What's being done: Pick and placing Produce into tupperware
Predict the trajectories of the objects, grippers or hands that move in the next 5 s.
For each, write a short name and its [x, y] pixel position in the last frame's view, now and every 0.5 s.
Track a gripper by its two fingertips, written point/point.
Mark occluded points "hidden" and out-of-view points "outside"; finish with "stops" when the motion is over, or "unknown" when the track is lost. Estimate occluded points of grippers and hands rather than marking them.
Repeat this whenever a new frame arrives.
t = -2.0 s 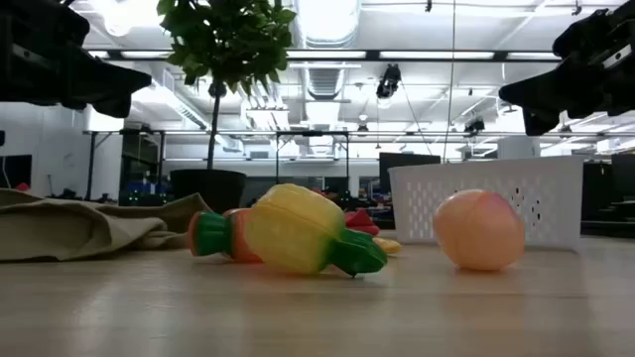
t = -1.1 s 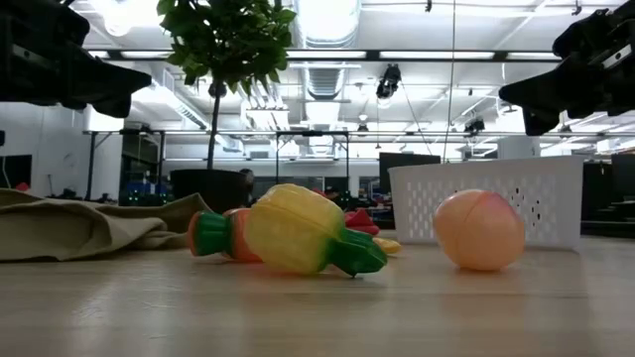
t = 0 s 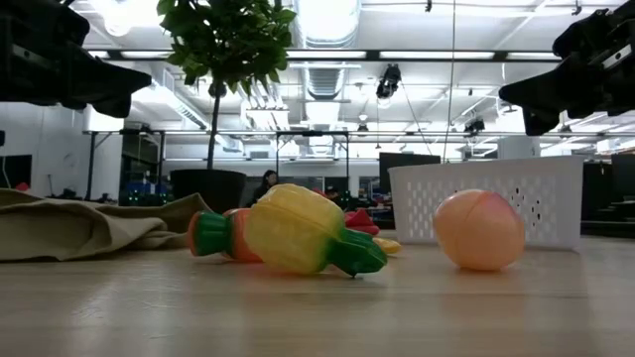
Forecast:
robot's left gripper: [145, 83]/[145, 83] [145, 83]/[145, 83] [145, 83]/[145, 83] [145, 85]/[145, 85] [145, 72]/[145, 72] [155, 80]/[155, 80] [158, 59]/[153, 50] [161, 67]/[156, 59] [163, 71]/[157, 64] stops
robot's right gripper: [500, 95]/[500, 95] [500, 95]/[500, 95] [500, 95]/[500, 95] [499, 94]/[499, 94] [499, 86]/[499, 86] [514, 22]/[509, 28] outside outside [473, 25]/[456, 48] [517, 123]/[449, 127] [506, 203]/[440, 179]

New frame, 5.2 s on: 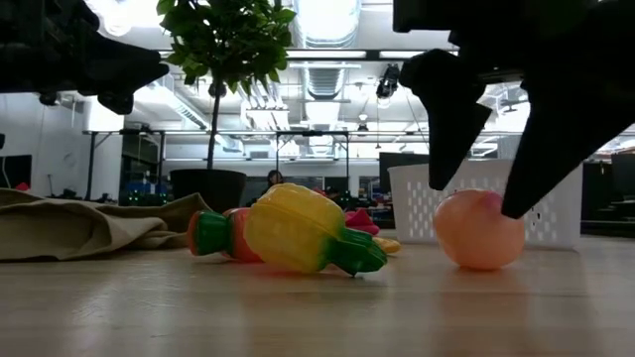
toy peach: [479, 230] [479, 230] [480, 230] [474, 201] [453, 132] [433, 62] [444, 56] [474, 114] [496, 155] [505, 166] [507, 181]
robot's right gripper: [499, 217]/[435, 189] [505, 255]/[438, 218] [510, 275]/[445, 234] [493, 265]/[451, 237] [491, 247]/[448, 222] [431, 88]/[419, 87] [442, 67]/[441, 69] [477, 138]/[476, 135] [501, 171]/[498, 166] [510, 178]/[505, 173] [512, 178]/[507, 173]

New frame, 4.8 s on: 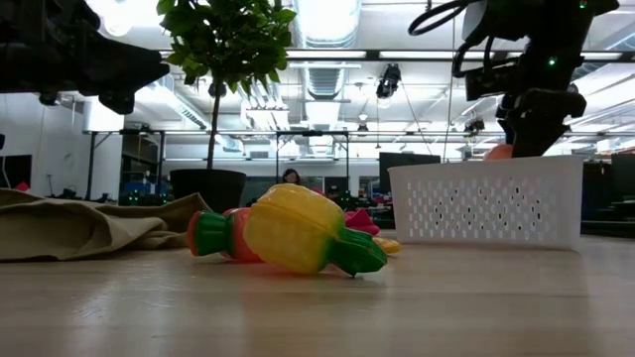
toy peach: [507, 167] [508, 202] [515, 216] [519, 216] [519, 216] [519, 216] [520, 216] stops
robot's right gripper: [512, 178]/[507, 173] [512, 178]/[507, 173] [420, 89]/[423, 103] [368, 90]/[380, 109] [360, 161]/[379, 165] [367, 171]/[390, 178] [365, 189]/[390, 196] [353, 208]/[381, 219] [353, 193]/[380, 206] [351, 225]/[381, 223] [358, 222]/[387, 213]

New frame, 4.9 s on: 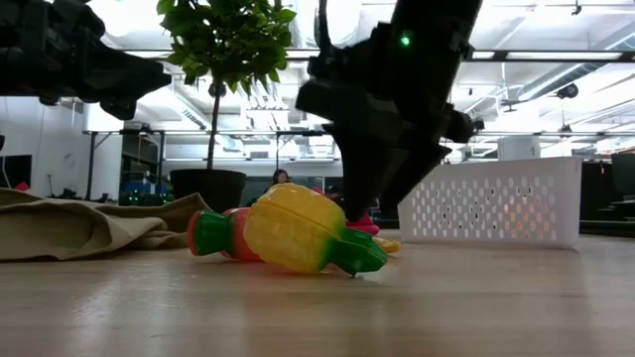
small flat yellow toy produce: [373, 245] [373, 245] [375, 245] [385, 236] [399, 183] [448, 149] [477, 129] hidden hidden [456, 231] [456, 231]
yellow toy lemon: hidden hidden hidden hidden [229, 227] [210, 227] [194, 227] [187, 227] [183, 227] stops
robot's right gripper: [353, 217]/[382, 208] [367, 251]/[395, 239] [376, 257]/[394, 249] [391, 250]/[392, 250] [410, 181]/[410, 181] [454, 85]/[454, 85] [469, 150]/[469, 150] [460, 186]/[460, 186] [447, 195]/[451, 193] [407, 138]/[418, 144] [354, 126]/[359, 139]

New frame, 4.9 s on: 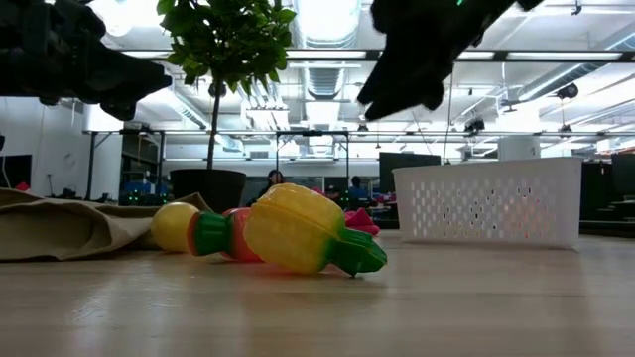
yellow toy lemon: [178, 227] [186, 227] stops
robot's right gripper: [359, 106]/[365, 119] [325, 179]/[330, 183] [320, 226]/[323, 224] [319, 226]/[322, 224] [300, 203]/[302, 202] [246, 156]/[251, 159] [204, 172]/[206, 163] [277, 148]/[277, 153] [323, 199]/[313, 196] [324, 229]/[316, 218] [329, 238]/[319, 225]

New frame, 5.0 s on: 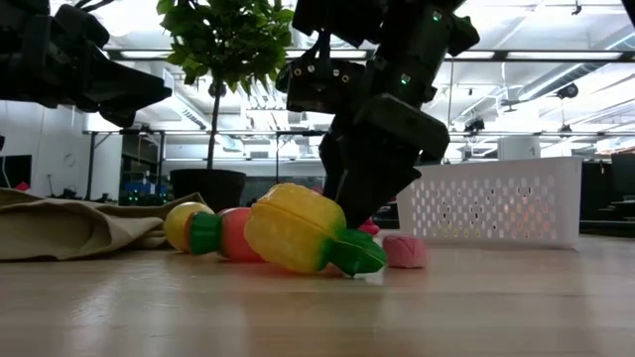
robot's right gripper: [329, 238]/[319, 225] [340, 248]/[333, 238] [338, 246]/[334, 241] [339, 246]/[337, 243] [340, 241]/[337, 240] [340, 241]/[337, 239] [317, 229]/[310, 224] [322, 236]/[315, 230] [322, 252]/[318, 248] [322, 255]/[319, 251] [324, 183]/[323, 181]

